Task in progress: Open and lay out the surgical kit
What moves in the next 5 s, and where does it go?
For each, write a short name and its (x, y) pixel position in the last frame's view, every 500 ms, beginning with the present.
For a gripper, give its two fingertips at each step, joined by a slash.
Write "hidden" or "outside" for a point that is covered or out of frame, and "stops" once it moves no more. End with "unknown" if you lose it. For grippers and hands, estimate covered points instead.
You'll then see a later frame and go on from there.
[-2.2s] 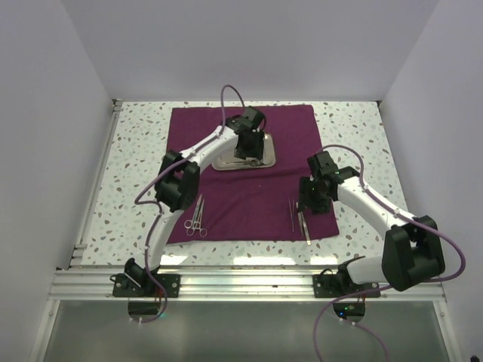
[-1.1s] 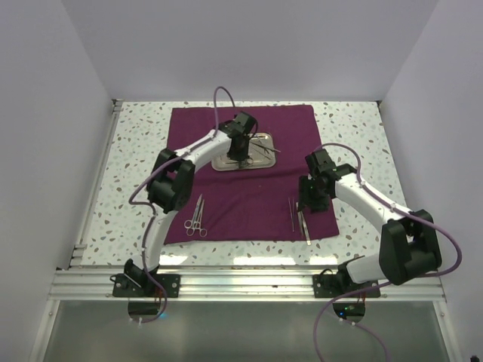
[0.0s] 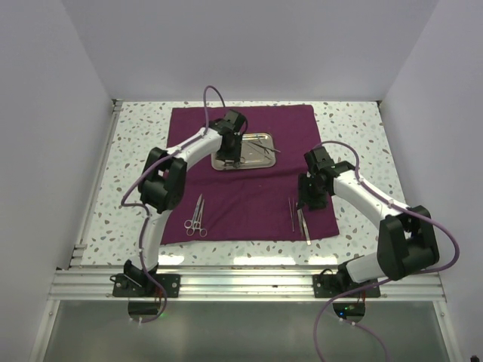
steel ring-handled scissors: (233, 161) (229, 161) (227, 160) (224, 160) (219, 164) (205, 204) (204, 213) stops
robot's left gripper: (226, 161)/(235, 161) (227, 162)/(232, 163) (221, 166)/(221, 166) (224, 165)/(224, 165) (214, 168)/(214, 168) (186, 216)/(199, 217) (174, 225)/(195, 226) (176, 221)/(196, 223) (178, 218)/(198, 219) stops
robot's right gripper: (298, 208)/(308, 209) (298, 206)/(308, 208) (298, 206)/(308, 207) (296, 198)/(306, 199) (280, 153)/(289, 154) (264, 137)/(273, 138) (263, 148)/(270, 149) (261, 149)/(269, 149) (260, 151)/(266, 151) (257, 154)/(264, 153) (260, 130)/(273, 129)

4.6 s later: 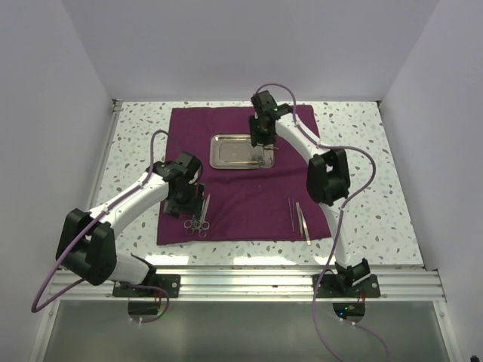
steel scalpel handle: (264, 146) (264, 146) (264, 146) (264, 146) (264, 147) (265, 150) (266, 152) (266, 168) (264, 200) (262, 209) (261, 213)
robot's left gripper: (179, 216)/(198, 218) (179, 217)/(198, 218) (180, 217)/(198, 218) (180, 217)/(198, 219) (180, 217)/(197, 219) (181, 215)/(198, 217) (183, 210)/(199, 212) (191, 195)/(207, 197) (210, 166)/(225, 168) (232, 151)/(246, 153) (249, 154)/(262, 155)
robot's right gripper: (255, 146)/(264, 145) (263, 132)/(277, 131) (260, 145)/(273, 144) (258, 143)/(271, 143) (260, 148)/(269, 147) (261, 153)/(265, 152) (263, 155)/(264, 155) (267, 148)/(268, 147) (269, 199)/(270, 199) (253, 213)/(271, 216) (267, 210)/(287, 212)

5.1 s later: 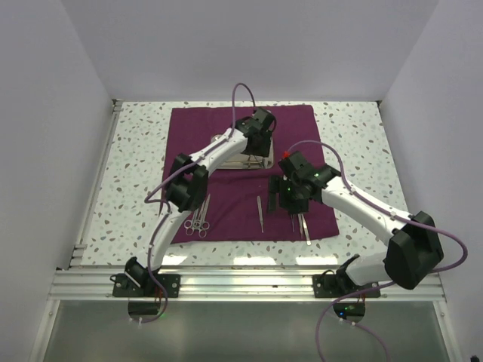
steel scalpel handle: (255, 154) (254, 155) (253, 155) (253, 156) (253, 157) (252, 158) (252, 160) (250, 164) hidden hidden (256, 173)
robot's left gripper: (251, 154)/(264, 156) (248, 158)/(259, 160) (237, 163)/(245, 165) (243, 162)/(252, 165) (250, 162)/(254, 163) (253, 164)/(253, 164) (254, 167)/(254, 167) (252, 170)/(252, 170) (252, 173)/(252, 173) (252, 189)/(270, 189) (242, 171)/(256, 169)
robot's right gripper: (268, 211)/(288, 212) (270, 207)/(289, 208) (271, 207)/(291, 207) (272, 206)/(291, 207) (273, 206)/(292, 207) (276, 204)/(295, 205) (277, 198)/(297, 199) (282, 182)/(302, 185) (282, 190)/(303, 190) (283, 194)/(305, 195) (285, 196)/(308, 195)

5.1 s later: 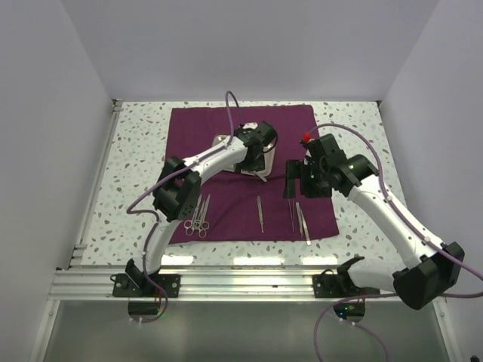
steel scalpel handle: (256, 173) (256, 173) (255, 173) (251, 174) (250, 169) (250, 186) (253, 219) stops
robot's left gripper: (241, 171)/(255, 170) (248, 163)/(261, 162) (248, 169)/(256, 168) (251, 170)/(251, 170) (251, 165)/(251, 165) (251, 183)/(252, 183) (255, 212)/(255, 212) (254, 205)/(265, 206) (246, 150)/(258, 150) (256, 151)/(266, 153) (257, 144)/(268, 147)
robot's right gripper: (285, 196)/(308, 195) (284, 196)/(307, 195) (286, 194)/(309, 193) (288, 193)/(311, 192) (290, 194)/(313, 193) (291, 199)/(313, 199) (290, 208)/(312, 207) (293, 208)/(315, 207) (293, 208)/(316, 207) (296, 210)/(319, 209) (298, 208)/(321, 207)

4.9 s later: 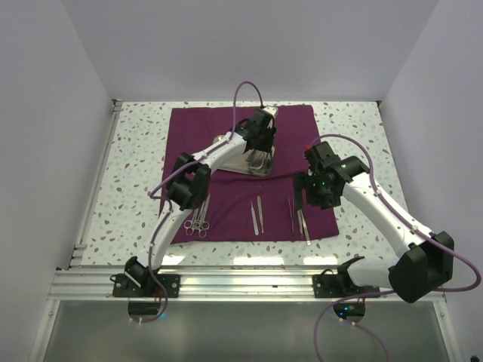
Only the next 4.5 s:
steel scalpel handle: hidden (254, 152) (252, 155) (250, 156) (247, 180) (248, 206) (250, 214) stops
robot's left gripper: (258, 145)/(269, 148) (257, 144)/(260, 146) (258, 145)/(259, 145) (258, 146)/(259, 146) (247, 153)/(249, 153) (251, 194)/(253, 194) (247, 199)/(257, 199) (206, 199)/(235, 201) (193, 209)/(221, 212) (190, 212)/(218, 215)
robot's right gripper: (297, 208)/(321, 207) (298, 208)/(321, 207) (298, 207)/(321, 207) (296, 206)/(319, 205) (294, 206)/(317, 206) (296, 207)/(319, 206) (296, 210)/(323, 208) (293, 198)/(319, 197) (283, 192)/(306, 195) (279, 188)/(301, 191)

